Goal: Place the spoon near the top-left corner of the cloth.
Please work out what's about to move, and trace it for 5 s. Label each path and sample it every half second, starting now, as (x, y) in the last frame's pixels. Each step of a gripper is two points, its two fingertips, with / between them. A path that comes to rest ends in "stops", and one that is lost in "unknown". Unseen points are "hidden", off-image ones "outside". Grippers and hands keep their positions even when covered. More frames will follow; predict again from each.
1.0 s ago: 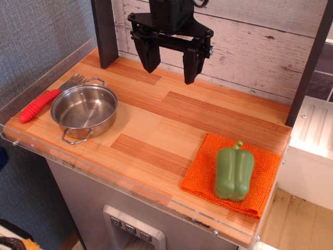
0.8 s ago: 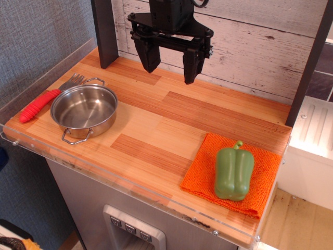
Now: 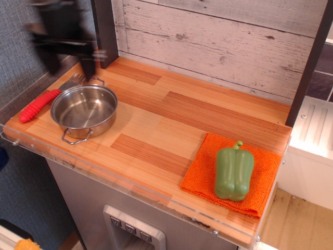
fork with red handle: (50, 98) (50, 98) (50, 98) (50, 98) (50, 98) (50, 99) (48, 103) (57, 57) (155, 77) (189, 103) (207, 110)
small steel pot: (84, 111) (84, 111) (84, 111) (85, 111) (88, 111) (94, 114) stops
black robot gripper: (54, 73)/(90, 80) (17, 80)/(44, 86) (17, 86)/(42, 93) (27, 91)/(51, 98) (35, 97)/(58, 103) (39, 100)/(61, 106) (42, 102)/(55, 108) (47, 59)/(66, 63) (146, 76)/(164, 81) (180, 103)/(199, 109) (198, 110)/(216, 116)

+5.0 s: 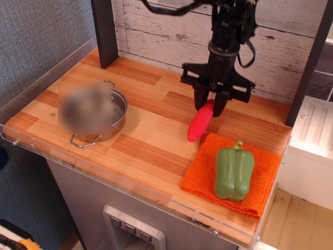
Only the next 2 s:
black robot gripper: (198, 110)/(216, 116) (196, 109)/(214, 114) (194, 107)/(213, 113) (179, 102)/(211, 111) (171, 97)/(211, 108)

